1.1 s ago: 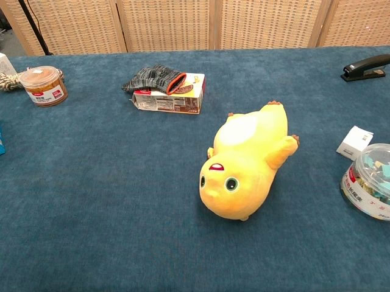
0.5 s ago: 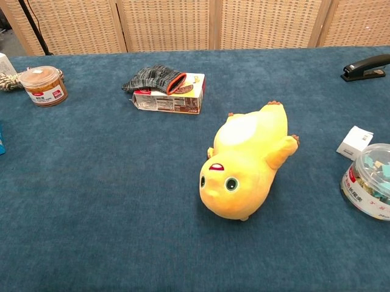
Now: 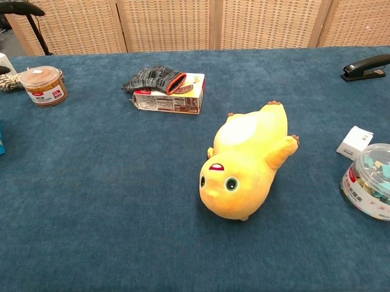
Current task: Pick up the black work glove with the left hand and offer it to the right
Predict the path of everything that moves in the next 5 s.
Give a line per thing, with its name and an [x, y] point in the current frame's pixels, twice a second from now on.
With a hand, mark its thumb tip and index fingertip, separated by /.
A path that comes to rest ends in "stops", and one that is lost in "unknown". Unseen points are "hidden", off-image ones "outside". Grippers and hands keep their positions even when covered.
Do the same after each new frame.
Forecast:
black work glove with orange cuff: [155, 80] [155, 80] [155, 80] [160, 78] [157, 76] [147, 69] [149, 54] [158, 37] [158, 26] [181, 49] [193, 57]
red and yellow snack box: [169, 94] [169, 94] [169, 94] [169, 94] [168, 95] [165, 100] stops
left hand: [9, 71]/[44, 13] [82, 67]/[113, 28] [127, 80]/[154, 50] [146, 86]/[172, 61] [149, 83]/[169, 64] [148, 74]/[160, 57] [146, 55]/[161, 40] [152, 35]/[172, 19] [155, 24]/[172, 7] [180, 47]/[197, 29] [192, 55]/[208, 37]
right hand: outside outside outside outside outside outside outside [389, 125]/[363, 45] [336, 147]/[278, 69] [311, 136]/[262, 56] [313, 136]/[267, 54]

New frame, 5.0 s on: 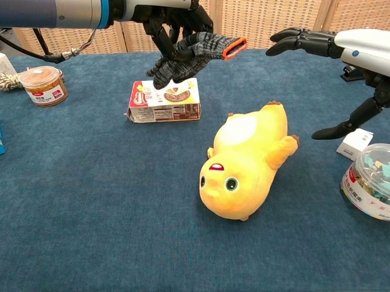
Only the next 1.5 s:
black work glove with orange cuff: [193, 57] [202, 63] [207, 66] [210, 69]
left hand: [192, 55]/[208, 37] [200, 62]/[217, 43] [206, 64]/[223, 46] [208, 68]/[225, 48]
right hand: [313, 136]/[267, 54] [299, 144]/[254, 55] [288, 147]/[243, 57] [285, 143]/[240, 54]

